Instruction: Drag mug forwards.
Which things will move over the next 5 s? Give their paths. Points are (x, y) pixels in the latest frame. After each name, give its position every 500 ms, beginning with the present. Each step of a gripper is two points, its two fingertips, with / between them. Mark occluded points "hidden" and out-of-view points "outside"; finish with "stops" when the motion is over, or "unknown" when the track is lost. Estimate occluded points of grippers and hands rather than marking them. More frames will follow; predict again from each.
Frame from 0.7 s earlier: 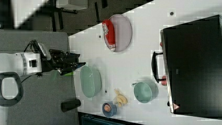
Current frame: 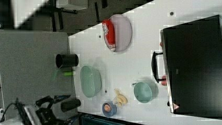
green mug: (145, 92) (145, 92) (145, 91) (146, 91) (146, 91) (142, 82) (140, 71) (140, 60) (141, 48) (140, 41) (140, 38)
black two-finger gripper: (70, 96)/(80, 116) (107, 87)/(112, 105) (142, 79)/(142, 94) (145, 79)/(145, 89) (149, 78)/(147, 83) (146, 70)/(144, 74) (144, 59)/(142, 63) (143, 48)/(142, 51) (142, 37)/(142, 39) (140, 29)/(140, 34) (136, 24)/(137, 35)

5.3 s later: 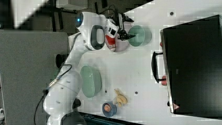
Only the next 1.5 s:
black two-finger gripper: (134, 21)/(136, 36) (110, 29)/(115, 44) (80, 44)/(88, 61) (85, 73)/(91, 91)

